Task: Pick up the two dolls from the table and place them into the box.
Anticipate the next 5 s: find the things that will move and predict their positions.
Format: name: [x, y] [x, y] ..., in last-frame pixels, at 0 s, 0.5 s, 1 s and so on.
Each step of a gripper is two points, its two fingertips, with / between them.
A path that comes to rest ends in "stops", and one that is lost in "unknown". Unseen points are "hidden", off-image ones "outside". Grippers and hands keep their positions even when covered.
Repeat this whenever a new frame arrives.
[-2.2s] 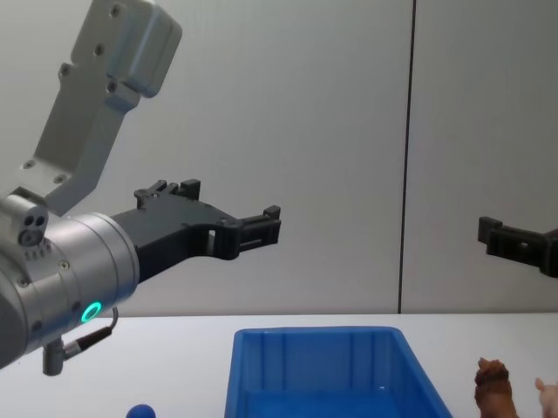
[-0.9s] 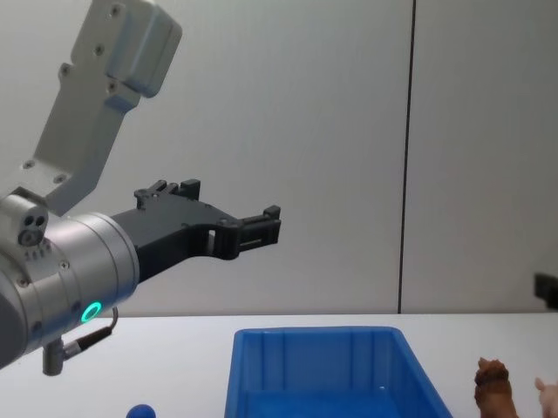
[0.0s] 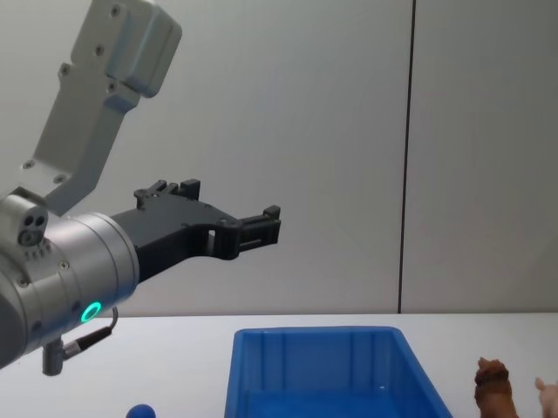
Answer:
pink toy pig: [550, 401] [550, 401] [550, 401] [541, 402] [543, 384] [545, 314] [513, 257] [433, 264] [393, 308] [365, 357] [338, 406]
right gripper: outside outside outside outside [548, 408]/[556, 393] [548, 341]/[556, 329] [511, 280]/[546, 271] [434, 287]/[473, 276] [423, 313]/[467, 297] [430, 339]/[481, 318] [438, 366]/[495, 339]

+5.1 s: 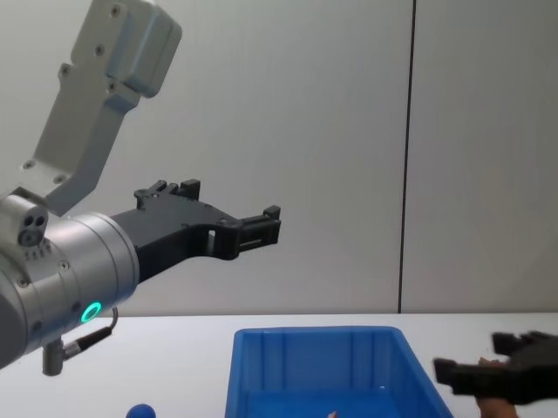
brown toy lion: [495, 395] [495, 395] [495, 395] [490, 387] [482, 353] [475, 320] [447, 293] [382, 304] [311, 406] [320, 403] [320, 403]
left gripper: [194, 191]/[274, 221] [194, 191]/[274, 221] [194, 191]/[274, 221] [194, 191]/[274, 221] [194, 191]/[274, 221] [194, 191]/[274, 221] [194, 191]/[274, 221] [194, 191]/[274, 221] [194, 191]/[274, 221] [194, 191]/[274, 222] [180, 203]/[261, 234]
right gripper: [439, 371]/[498, 343] [497, 390]/[531, 362] [534, 408]/[550, 385] [497, 412]/[517, 411] [489, 380]/[513, 375] [481, 349]/[508, 339] [455, 323]/[484, 311] [403, 315]/[434, 300] [373, 334]/[414, 310] [407, 327]/[461, 299] [447, 325]/[501, 297]

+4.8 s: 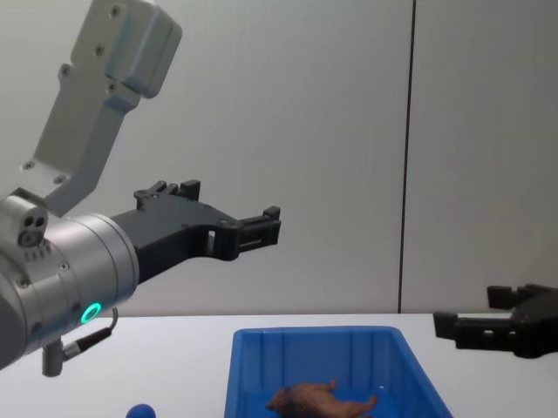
blue round-headed figure: [141, 414] [141, 414] [141, 414] [141, 414] [141, 414] [141, 414] [146, 413] [149, 408] [189, 381] [255, 343] [295, 320]
left gripper: [194, 192]/[274, 222] [160, 221]/[242, 253] [139, 279]/[219, 309] [118, 337]/[197, 365] [102, 389]/[179, 411] [106, 413]/[182, 416] [120, 416]/[171, 416] [129, 409]/[165, 416] [166, 370]/[204, 384] [226, 315]/[267, 331] [262, 282]/[305, 300]
right gripper: [439, 325]/[493, 297] [459, 325]/[512, 297] [461, 325]/[515, 297] [464, 324]/[517, 297] stops

